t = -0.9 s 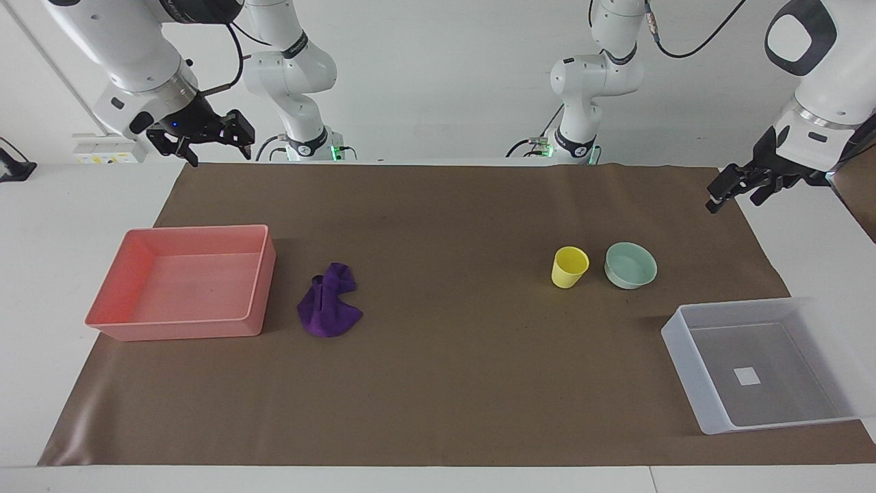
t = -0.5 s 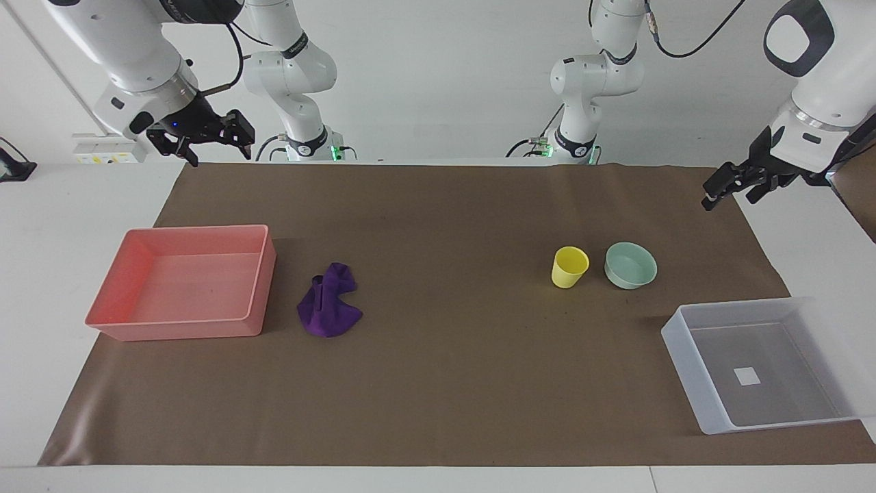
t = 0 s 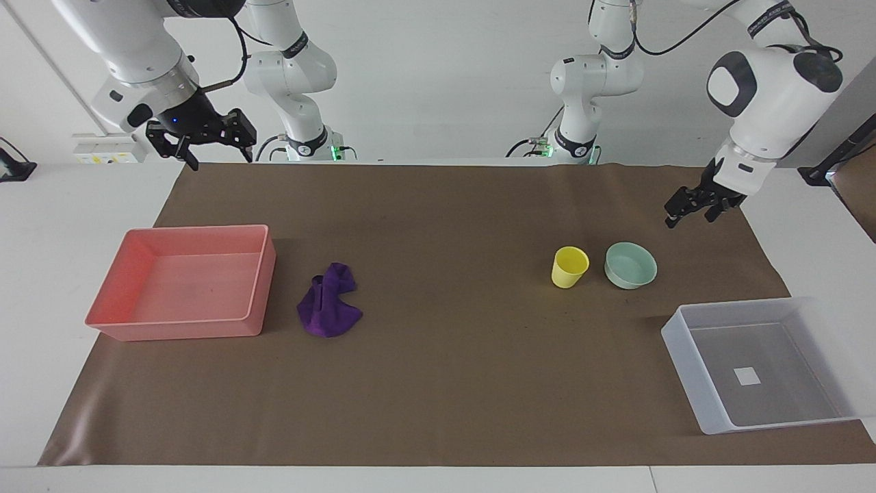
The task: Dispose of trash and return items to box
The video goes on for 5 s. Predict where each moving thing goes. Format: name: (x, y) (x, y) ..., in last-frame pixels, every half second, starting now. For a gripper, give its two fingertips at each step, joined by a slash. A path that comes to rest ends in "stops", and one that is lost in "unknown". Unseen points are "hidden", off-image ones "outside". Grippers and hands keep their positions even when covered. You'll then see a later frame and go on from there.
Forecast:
purple cloth: (328, 303) (328, 303) (328, 303) (329, 303) (319, 296) (273, 269) (220, 255) (198, 259) (210, 278) (215, 286) (215, 286)
pale green bowl: (631, 266) (631, 266) (631, 266) (627, 264) (643, 267) (706, 318) (745, 361) (756, 378) stops
robot's left gripper: (670, 226)/(706, 221) (638, 242)/(671, 237) (634, 262)/(661, 257) (641, 263)/(643, 263) (663, 244)/(665, 244) (732, 287)/(733, 286) (765, 361)/(766, 360) (769, 375)/(777, 370) (765, 308)/(796, 296) (624, 236)/(659, 229) (572, 248)/(605, 243)
robot's right gripper: (199, 166)/(249, 159) (267, 223)/(314, 214) (297, 277)/(338, 270) (313, 300)/(336, 296) (321, 295)/(325, 295) (285, 259)/(290, 259) (208, 248)/(213, 248) (189, 251)/(193, 251) (201, 273)/(206, 273) (200, 281)/(217, 281) (181, 265)/(221, 264)

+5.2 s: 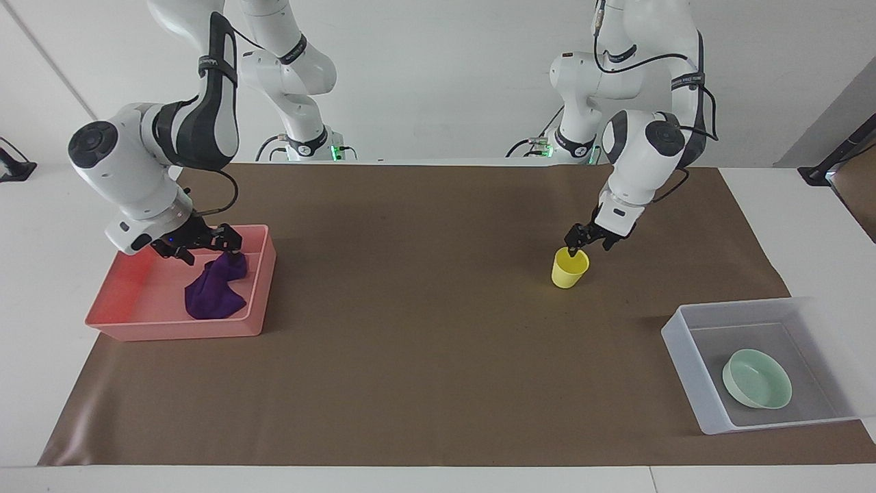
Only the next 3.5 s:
yellow cup: (569, 267) (574, 267) (626, 269) (764, 301) (777, 354) (770, 367) stops
robot's left gripper: (571, 257)/(603, 251) (579, 266)/(590, 263) (641, 255)/(641, 255) (791, 288)/(792, 288) (796, 349)/(797, 349) (775, 363)/(784, 356) (770, 316)/(799, 297) (720, 224)/(760, 218)
robot's right gripper: (194, 262)/(236, 257) (228, 250)/(272, 242) (206, 202)/(255, 195) (202, 179)/(251, 171) stops

